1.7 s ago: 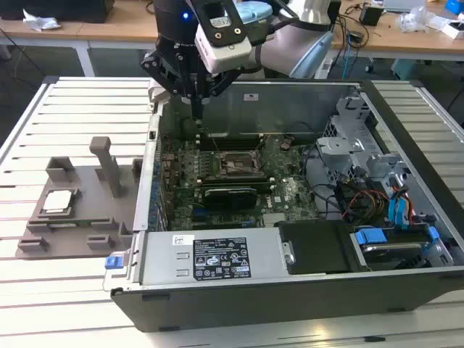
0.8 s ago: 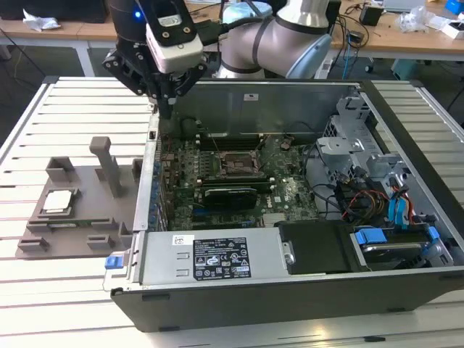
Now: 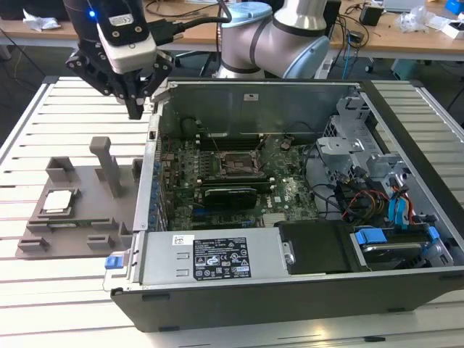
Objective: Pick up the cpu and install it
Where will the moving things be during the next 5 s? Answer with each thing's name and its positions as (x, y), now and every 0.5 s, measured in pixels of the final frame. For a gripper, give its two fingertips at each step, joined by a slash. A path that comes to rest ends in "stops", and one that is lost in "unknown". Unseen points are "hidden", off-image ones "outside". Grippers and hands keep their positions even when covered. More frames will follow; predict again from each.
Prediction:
gripper: (141, 119)/(140, 119) (133, 119)/(132, 119) (124, 120)/(124, 120) (112, 120)/(111, 120) (105, 120)/(105, 120) (94, 120)/(93, 120) (82, 121)/(82, 121) (70, 121)/(70, 121) (55, 122)/(55, 122) (33, 123)/(33, 123) (18, 125)/(18, 124)

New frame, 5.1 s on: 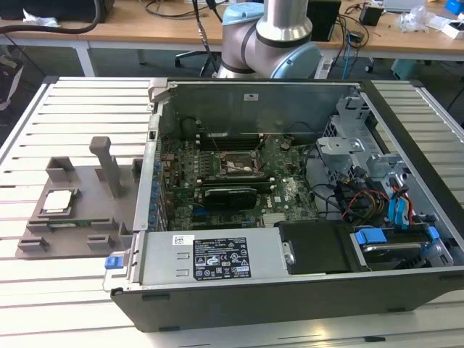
gripper: (14, 125)/(14, 125) (1, 125)/(1, 125) outside outside outside outside outside outside outside outside (6, 130)/outside

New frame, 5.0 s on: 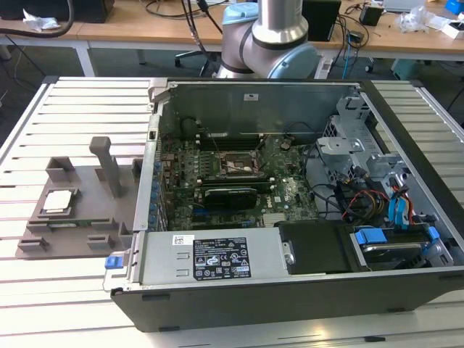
gripper: (6, 130)/outside (14, 135)/outside (20, 142)/outside (22, 146)/outside (25, 150)/outside (27, 153)/outside (29, 156)/outside (32, 159)/outside (34, 163)/outside (36, 165)/outside (37, 167)/outside

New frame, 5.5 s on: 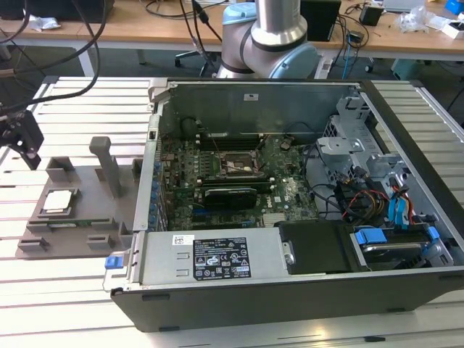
gripper: (39, 169)/outside (42, 173)/(1, 174) (47, 175)/(6, 176) (50, 176)/(10, 177) (51, 176)/(11, 177) (52, 177)/(12, 178) (53, 178)/(13, 179) (54, 178)/(14, 179) (55, 179)/(15, 180) stops

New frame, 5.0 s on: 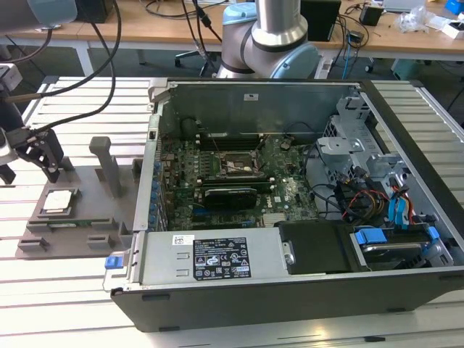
gripper: (57, 181)/(18, 182) (58, 182)/(19, 183) (59, 183)/(20, 185) (61, 185)/(23, 187) (66, 189)/(28, 190) (68, 190)/(30, 192) (69, 192)/(31, 193) (71, 194)/(33, 195) (74, 197)/(37, 199) (79, 199)/(42, 201) (80, 202)/(44, 204)

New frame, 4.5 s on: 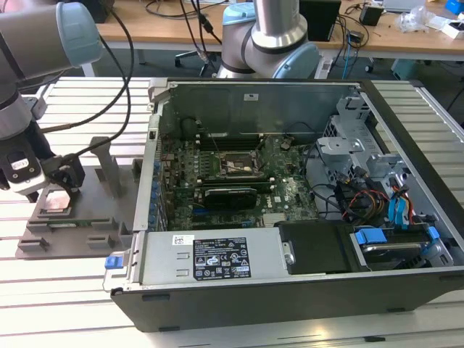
gripper: (79, 199)/(42, 201) (80, 202)/(44, 204) (80, 202)/(45, 204) (75, 204)/(51, 205) (75, 204)/(51, 205) (75, 204)/(51, 205) (75, 204)/(51, 205) (75, 204)/(51, 205) (75, 203)/(51, 205) (73, 201)/(49, 202) (71, 197)/(46, 198)

